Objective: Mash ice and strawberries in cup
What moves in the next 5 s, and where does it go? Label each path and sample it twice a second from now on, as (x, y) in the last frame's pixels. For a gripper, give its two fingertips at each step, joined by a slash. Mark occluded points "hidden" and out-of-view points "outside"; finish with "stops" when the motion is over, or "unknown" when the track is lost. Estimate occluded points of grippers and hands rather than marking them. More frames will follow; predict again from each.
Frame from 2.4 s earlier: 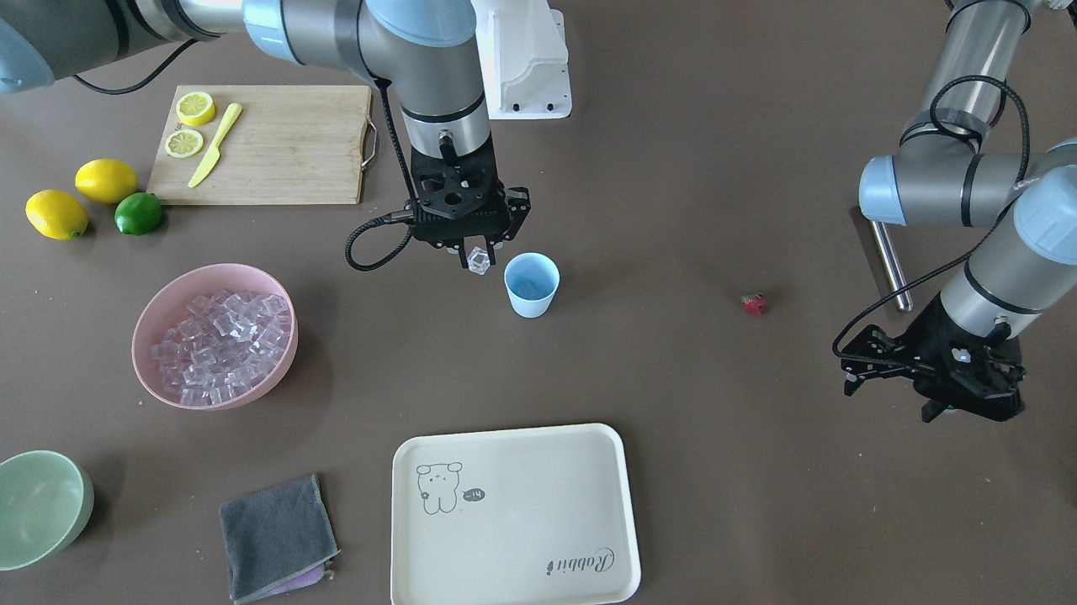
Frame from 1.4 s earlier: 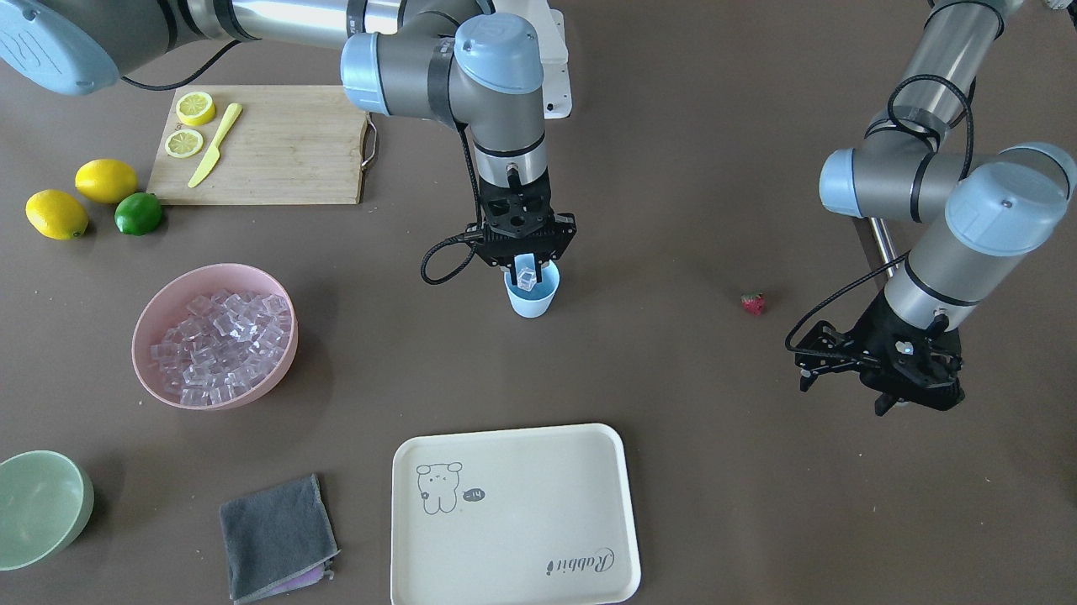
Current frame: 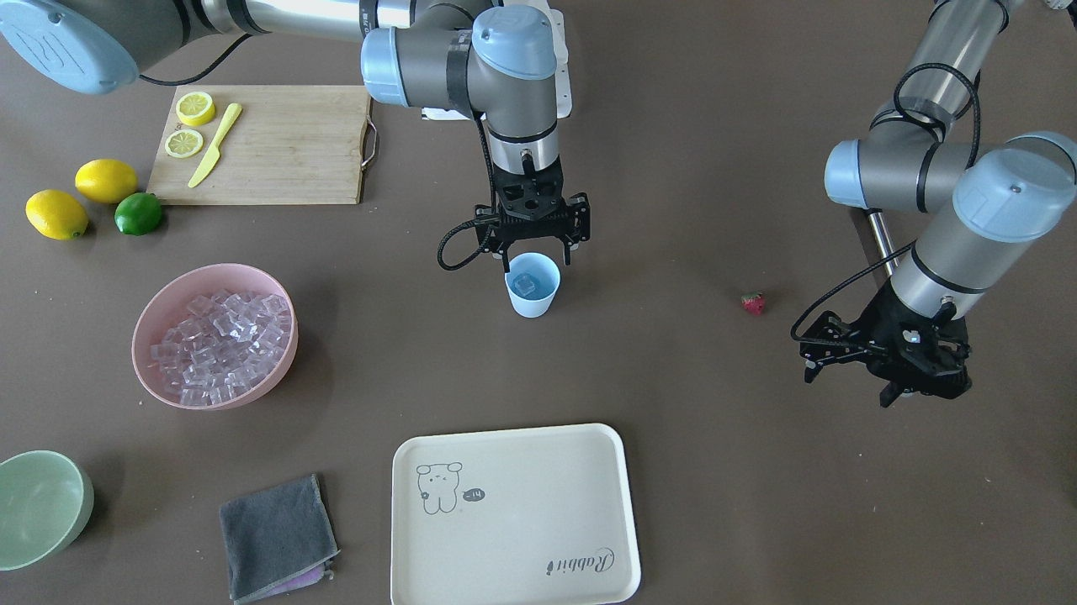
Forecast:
robot's left gripper: (879, 401)/(810, 378) (858, 379)/(791, 360) (823, 338)/(763, 322) (811, 319)/(754, 304) (780, 305)/(726, 289) (775, 305)/(722, 289) (771, 310)/(718, 293) (768, 312)/(724, 298) (767, 313)/(730, 302) (759, 312)/(737, 306) (757, 311)/(738, 306)
robot's right gripper: (562, 265)/(512, 271) (513, 290)/(452, 299) (236, 343)/(162, 369) (19, 291)/outside outside stops

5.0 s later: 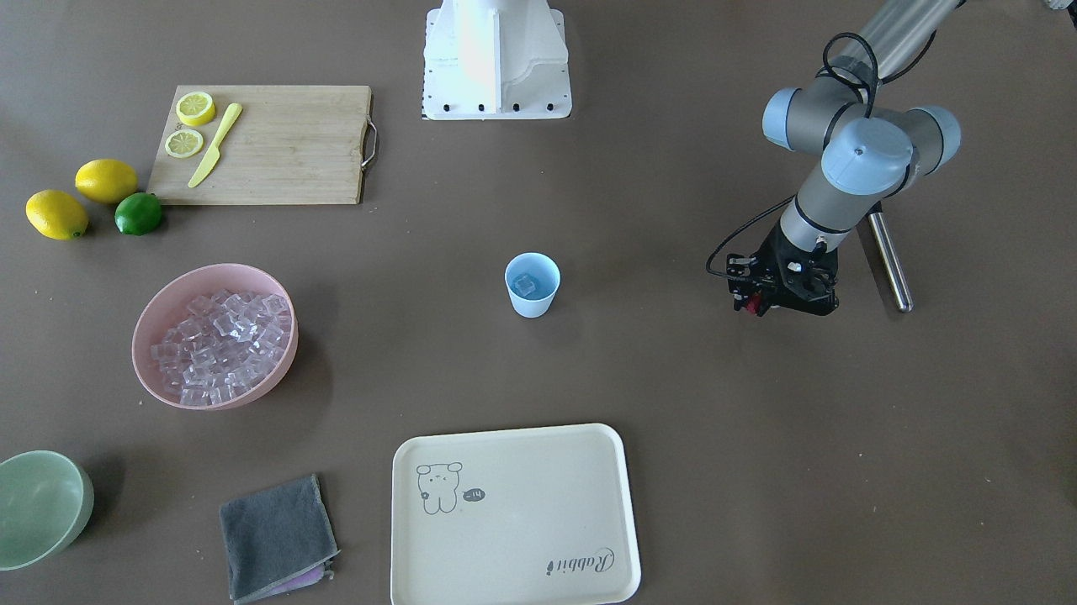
red strawberry: (754, 304) (691, 295) (628, 285) (565, 276) (547, 276) (543, 280) (541, 284) stops
robot's left gripper: (757, 312)/(738, 307) (722, 321)/(701, 316) (637, 308)/(615, 303) (575, 283)/(553, 277) (555, 280)/(533, 275) (546, 285)/(525, 280) (541, 285)/(520, 279) (553, 288)/(517, 279) (678, 308)/(629, 301) (901, 360)/(850, 360) (982, 366)/(931, 365)

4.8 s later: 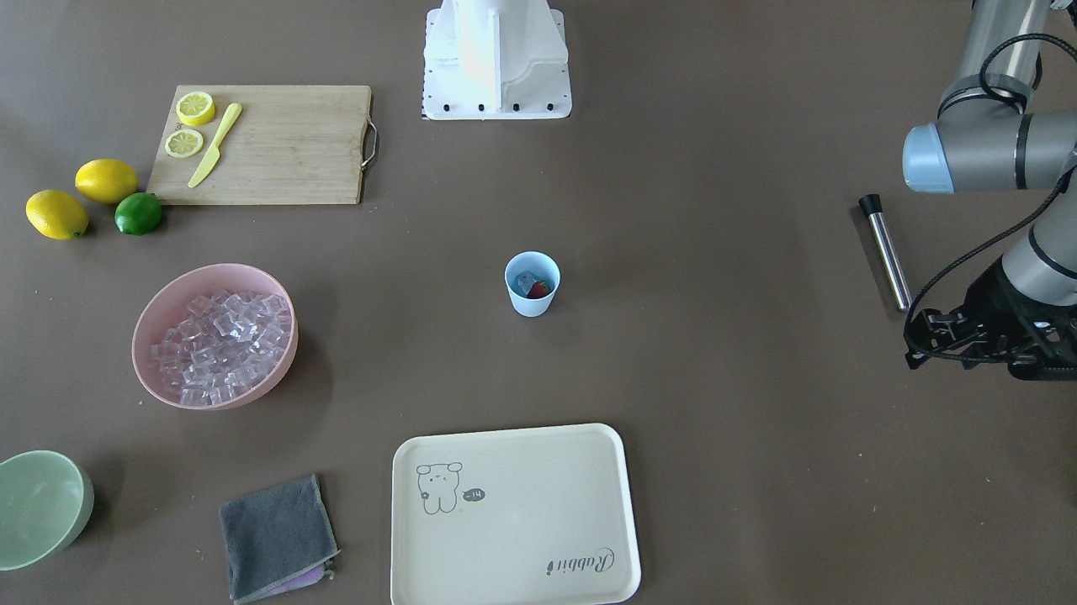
steel muddler with black tip: (887, 254) (887, 254) (887, 254) (887, 254) (887, 254) (887, 254) (887, 254) (887, 260) (888, 274) (888, 287) (860, 332)
robot's left gripper: (959, 363)/(908, 363) (987, 374)/(937, 373) (979, 374)/(930, 373) (961, 336)/(917, 337) (928, 305)/(888, 306) (913, 290)/(874, 290) (908, 281)/(878, 281) (902, 279)/(873, 279) (897, 282)/(879, 282) (907, 304)/(889, 304) (897, 357)/(877, 358)

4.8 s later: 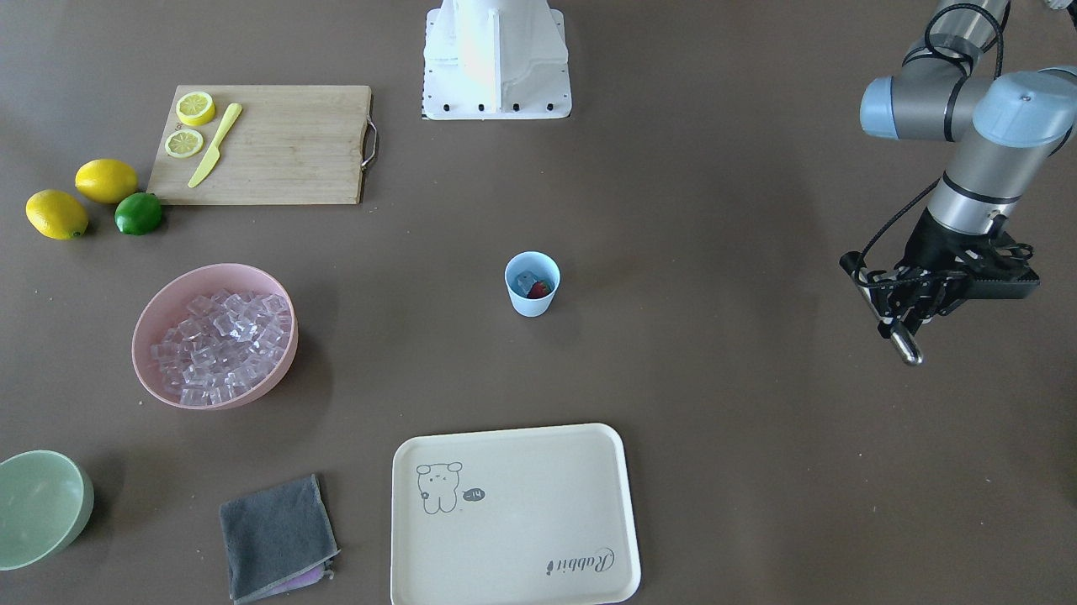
steel muddler with black tip: (882, 309) (837, 357) (757, 352) (674, 341) (601, 285) (553, 253) (548, 259) (542, 265) (538, 269) stops
robot's left gripper: (904, 331)/(885, 331) (872, 381)/(851, 382) (812, 403)/(789, 404) (706, 356)/(681, 355) (586, 268)/(563, 266) (577, 258)/(554, 256) (568, 264)/(546, 262) (562, 272)/(540, 271) (552, 268)/(530, 266) (551, 268)/(528, 266) (550, 278)/(528, 276)

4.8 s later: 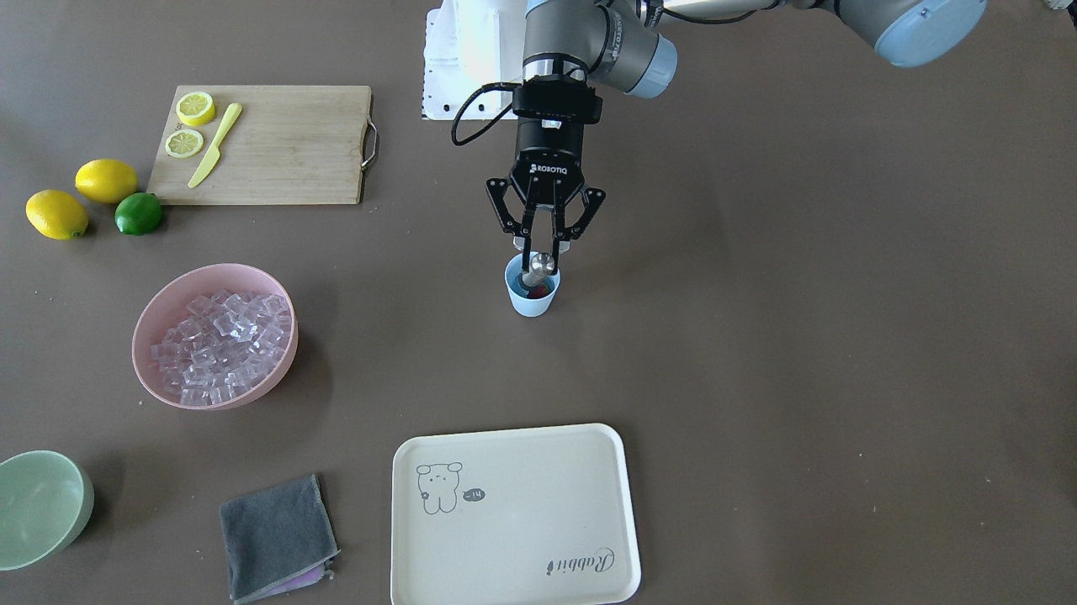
steel muddler with black tip: (535, 271) (538, 278) (597, 304) (661, 331) (786, 314) (917, 288) (911, 313) (905, 334) (895, 339) stops
robot's left gripper: (552, 276)/(529, 274) (551, 282)/(530, 281) (549, 281)/(526, 279) (637, 332)/(610, 328) (854, 369)/(830, 368) (939, 313)/(919, 313) (931, 349)/(912, 348) (922, 363)/(901, 361) (993, 384)/(929, 379) outside outside

